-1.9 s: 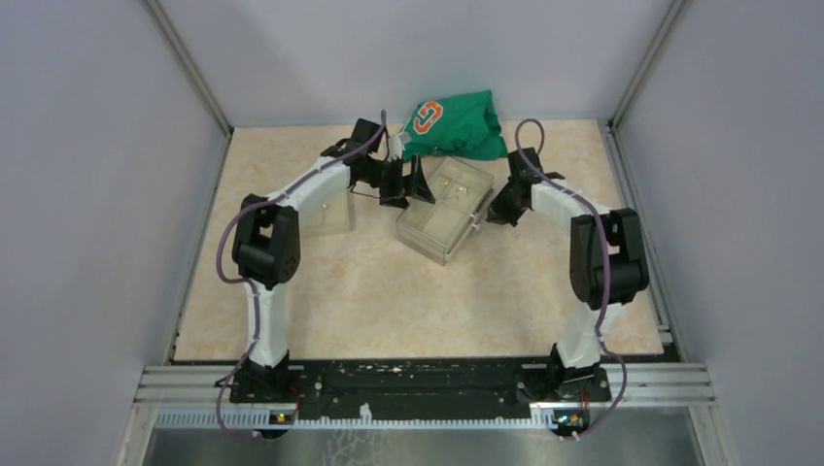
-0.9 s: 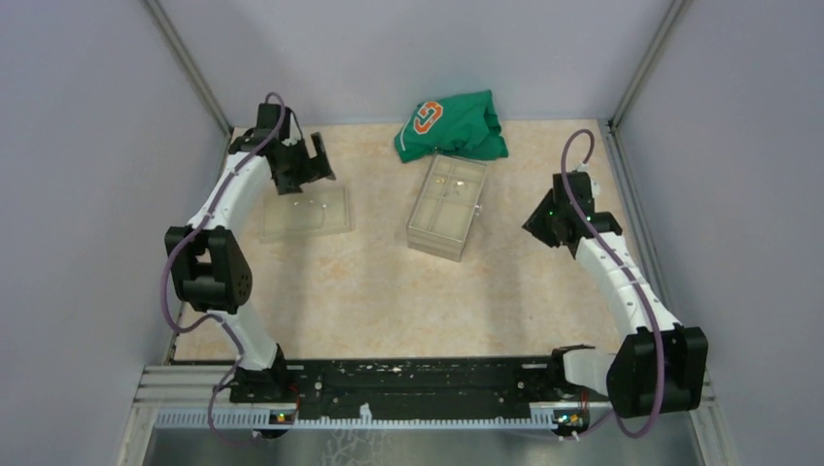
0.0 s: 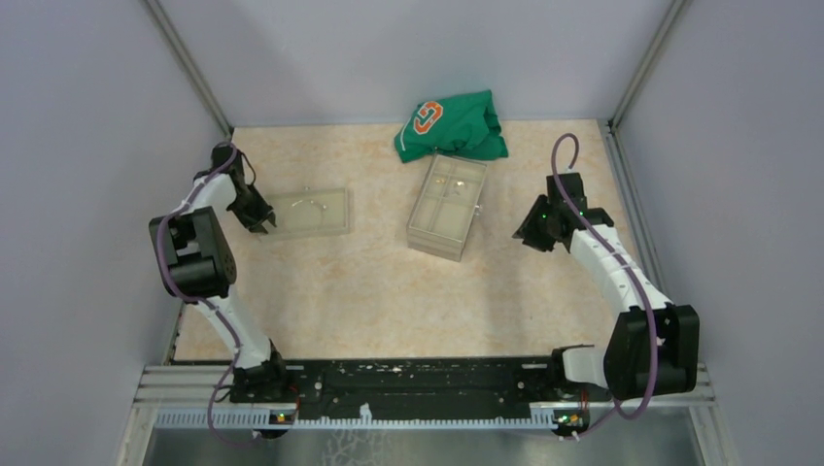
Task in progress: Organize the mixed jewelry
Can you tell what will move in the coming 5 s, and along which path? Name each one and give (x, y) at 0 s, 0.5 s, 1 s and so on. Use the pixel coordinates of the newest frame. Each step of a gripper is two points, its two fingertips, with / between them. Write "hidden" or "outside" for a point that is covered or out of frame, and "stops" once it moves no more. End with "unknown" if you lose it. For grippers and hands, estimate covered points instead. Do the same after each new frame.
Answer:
beige drawer tray with jewelry: (305, 214) (310, 219) (310, 219) (309, 222) (315, 241) (353, 281) (363, 294) (363, 295) (363, 295) (370, 286) (399, 273)
robot's left gripper: (266, 231)/(273, 225) (273, 246)/(288, 236) (320, 199)/(348, 187) (339, 214)/(348, 211) (353, 244)/(353, 244) (394, 294)/(394, 294) (391, 278)/(420, 286) (308, 225)/(336, 212) (311, 236)/(337, 223) (307, 240)/(334, 226) (308, 219)/(334, 204)
robot's right gripper: (516, 235)/(524, 240) (513, 236)/(521, 240) (513, 237)/(521, 241) (518, 236)/(526, 241) (514, 229)/(522, 234) (511, 209)/(519, 213) (480, 224)/(493, 227) (412, 285)/(427, 278) (405, 294)/(418, 286) (401, 285)/(402, 284) (436, 280)/(437, 280)

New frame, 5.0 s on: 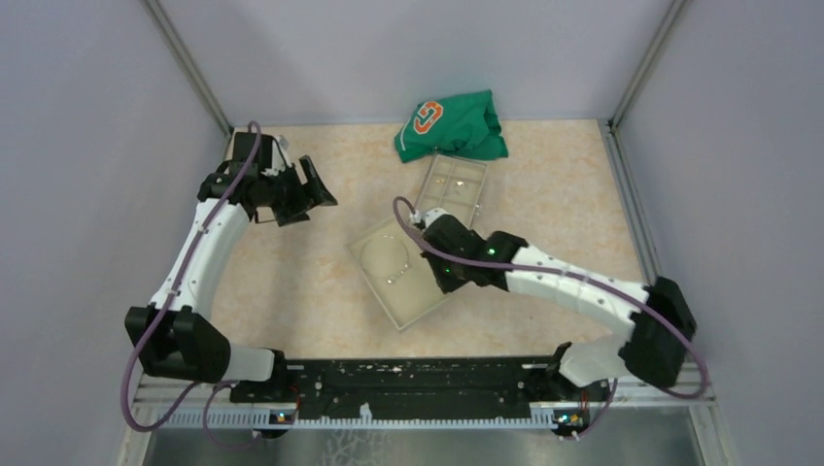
beige drawer tray with jewelry: (402, 272) (494, 227) (522, 228) (507, 228) (496, 226) (490, 224) (490, 222) (488, 221) (480, 219) (476, 225) (483, 233)
robot's left gripper: (309, 216)/(335, 202) (351, 183)/(375, 171) (388, 202)/(411, 192) (401, 204)/(423, 194) (407, 210)/(430, 200) (413, 214)/(435, 204) (413, 215)/(435, 205) (413, 215)/(435, 205) (414, 216)/(436, 206) (413, 219)/(436, 210) (414, 222)/(436, 213)
robot's right gripper: (439, 281)/(440, 280) (526, 256)/(527, 256) (549, 257)/(550, 258) (533, 256)/(534, 256) (518, 254)/(519, 254) (513, 251)/(514, 251) (513, 249)/(514, 249) (510, 247)/(511, 247) (494, 250)/(495, 250) (497, 251)/(498, 251) (507, 260)/(508, 260)

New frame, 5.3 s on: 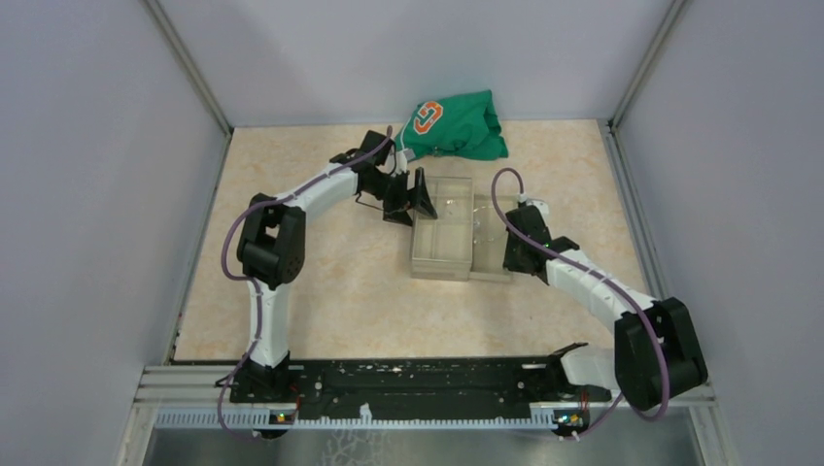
clear jewelry box: (443, 228) (440, 233) (442, 236) (442, 236) (441, 237) (439, 238) (438, 238) (438, 238) (440, 238) (440, 239) (437, 250)
beige drawer tray with jewelry: (488, 238) (492, 246) (497, 246) (500, 243) (497, 248) (493, 253) (490, 255) (489, 255) (489, 254) (486, 257) (482, 264)
robot's left gripper: (412, 223)/(434, 215) (393, 205)/(416, 200) (391, 204)/(413, 199) (390, 211)/(413, 205) (399, 217)/(421, 212) (407, 223)/(429, 219) (409, 229)/(430, 224) (411, 229)/(432, 224) (415, 230)/(436, 225) (417, 225)/(438, 220) (417, 216)/(438, 212)
robot's right gripper: (511, 262)/(512, 262) (510, 269)/(511, 269) (520, 275)/(521, 275) (527, 265)/(527, 265) (524, 276)/(524, 276) (516, 278)/(516, 279) (515, 281)/(515, 281) (516, 279)/(516, 279) (513, 279)/(514, 279) (509, 284)/(510, 284) (503, 292)/(504, 292)

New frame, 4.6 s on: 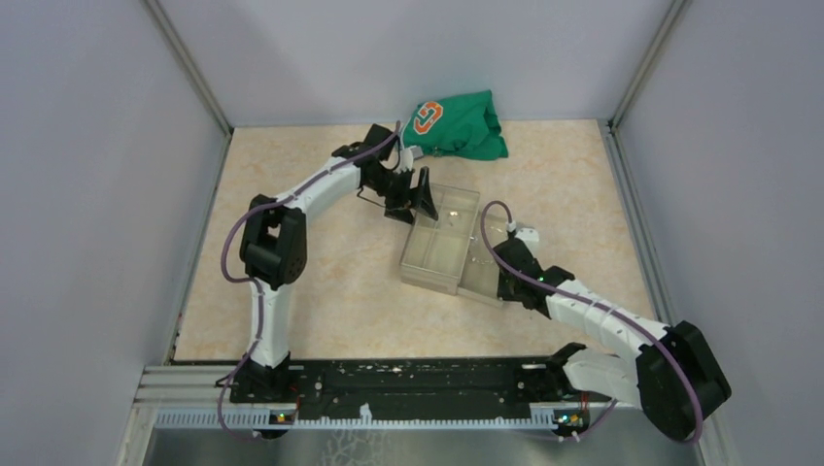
clear jewelry box: (440, 239) (435, 253) (431, 252) (430, 251) (429, 250) (433, 248) (441, 249) (444, 250) (445, 250) (449, 251) (452, 252)
beige drawer tray with jewelry: (485, 259) (480, 266) (470, 266) (468, 265) (466, 264) (461, 263) (464, 267) stops
robot's left gripper: (417, 222)/(438, 218) (417, 216)/(438, 212) (413, 225)/(434, 219) (408, 219)/(430, 214) (385, 215)/(409, 208) (382, 237)/(407, 231) (388, 237)/(413, 232) (393, 234)/(418, 229) (394, 233)/(419, 228) (404, 231)/(428, 226) (405, 231)/(429, 226)
robot's right gripper: (505, 288)/(506, 288) (503, 292)/(504, 292) (490, 293)/(491, 293) (476, 277)/(492, 280) (502, 273)/(503, 274) (489, 278)/(489, 279) (490, 267)/(490, 267) (501, 262)/(504, 264) (498, 256)/(504, 260) (501, 258)/(501, 259) (497, 258)/(497, 259)

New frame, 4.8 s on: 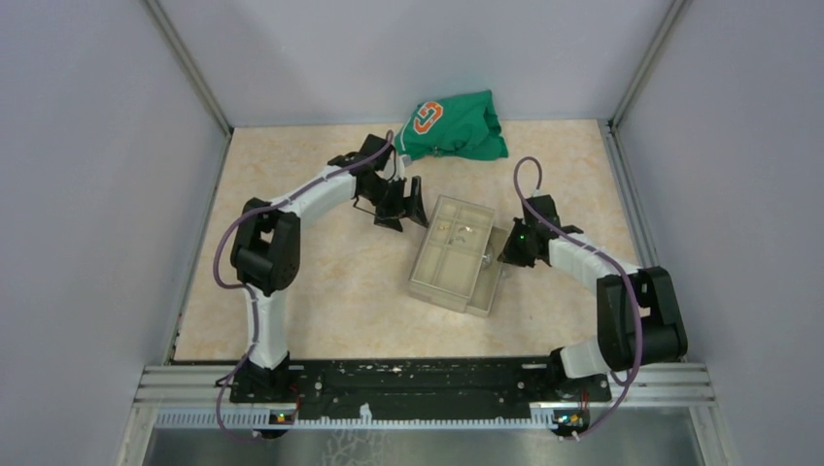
clear jewelry box: (452, 252) (452, 252) (443, 255) (442, 255) (441, 255) (438, 251) (418, 237) (416, 236) (414, 235) stops
robot's left gripper: (405, 230)/(429, 226) (403, 230)/(428, 226) (394, 194)/(423, 193) (445, 225)/(477, 238) (440, 254)/(467, 265) (436, 252)/(461, 261) (417, 237)/(441, 243) (421, 237)/(452, 248) (414, 205)/(448, 212) (366, 203)/(396, 198) (381, 212)/(408, 206)

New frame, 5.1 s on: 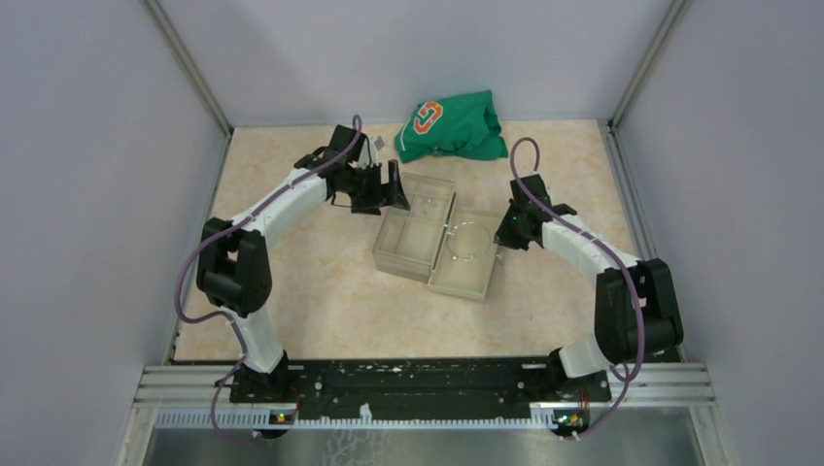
robot's right gripper: (498, 240)/(499, 241) (499, 243)/(500, 243) (492, 220)/(494, 221) (459, 218)/(459, 218) (448, 213)/(449, 213) (495, 231)/(510, 239) (493, 266)/(500, 269) (497, 267)/(497, 267) (499, 251)/(499, 251) (493, 249)/(494, 249) (489, 252)/(490, 252)

